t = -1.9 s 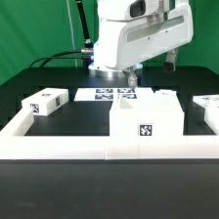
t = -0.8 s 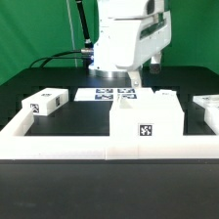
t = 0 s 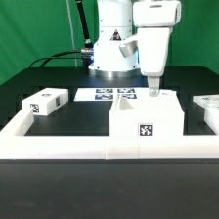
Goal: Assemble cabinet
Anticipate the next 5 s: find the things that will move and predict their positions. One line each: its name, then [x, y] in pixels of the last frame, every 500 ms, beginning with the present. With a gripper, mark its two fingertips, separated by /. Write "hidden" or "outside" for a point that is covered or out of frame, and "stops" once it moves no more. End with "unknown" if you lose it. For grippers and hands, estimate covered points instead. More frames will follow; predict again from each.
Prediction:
white cabinet body: [146, 118] [146, 118] [146, 118] [147, 118] [144, 117] [142, 116] [166, 118] [181, 120] stops
gripper: [153, 94]/[156, 84] [160, 103]/[160, 92] [156, 111]/[157, 98] [156, 109]/[157, 102] [157, 106]/[157, 105] [157, 106]/[157, 105] [173, 108]/[173, 108] [189, 110]/[189, 109] [190, 110]/[189, 110] [187, 111]/[186, 107] [182, 85]/[181, 78]

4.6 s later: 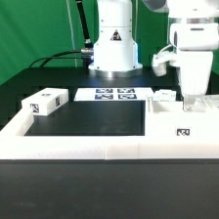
white cabinet door with handle: [213, 102] [213, 102] [213, 102] [213, 102] [213, 102] [213, 102] [213, 102] [213, 102] [213, 101] [213, 101] [199, 86]
gripper: [188, 110]/[186, 103] [182, 80]/[180, 73] [181, 80]/[179, 73] [203, 79]/[190, 73] [213, 83]/[198, 77] outside/[207, 84] outside/[207, 93] outside/[209, 98] [216, 102]/[214, 101] [215, 102]/[214, 101] [200, 84]/[199, 84]

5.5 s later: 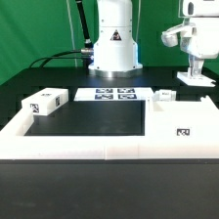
white cabinet door with handle: [196, 79] [187, 82] [183, 87] [185, 92] [186, 90] [186, 90] [189, 90] [188, 93] [188, 91] [185, 89] [185, 90]
gripper: [196, 76]/[195, 75] [183, 79]/[183, 79] [181, 84]/[180, 83] [185, 88]/[185, 88] [186, 86]/[185, 86] [186, 87]/[185, 86] [189, 87]/[189, 86] [188, 89]/[188, 88] [188, 88]/[188, 87] [186, 84]/[185, 84] [185, 87]/[185, 87]

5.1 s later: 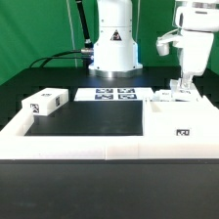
gripper: [185, 87]/[185, 87] [186, 89]/[186, 88] [186, 89]/[186, 88] [183, 89]/[183, 88] [182, 87]/[182, 86] [183, 86]/[182, 85] [181, 89]/[180, 88] [182, 91]/[182, 90] [182, 91]/[182, 90] [183, 90]/[182, 89] [185, 90]/[185, 89]

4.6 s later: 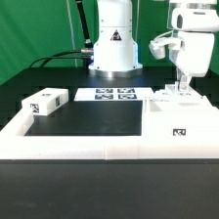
white cabinet door with handle: [183, 93] [186, 94] [188, 95] [190, 96] [189, 98] [191, 100] [193, 102] [194, 105] [194, 107] stops
gripper: [183, 90]/[182, 89] [187, 90]/[187, 89] [189, 91]/[189, 90] [191, 92]/[190, 91] [191, 96]/[190, 95] [189, 96]/[189, 95] [193, 98]/[193, 97] [193, 102]/[193, 101] [195, 105]/[194, 104] [198, 106]/[196, 102] [202, 95]/[195, 86]

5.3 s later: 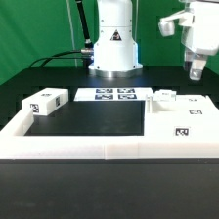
white cabinet door with handle: [165, 98] [165, 98] [165, 98] [165, 98] [165, 98] [165, 98] [165, 98] [165, 97] [165, 95] [164, 91] [164, 87]
gripper: [194, 78]/[188, 71] [178, 75]/[176, 68] [176, 75]/[177, 69] [165, 81]/[168, 73] [167, 91]/[169, 81] [165, 99]/[167, 88] [165, 98]/[167, 90] [166, 94]/[166, 93] [165, 91]/[165, 90] [165, 77]/[165, 76] [165, 80]/[165, 80]

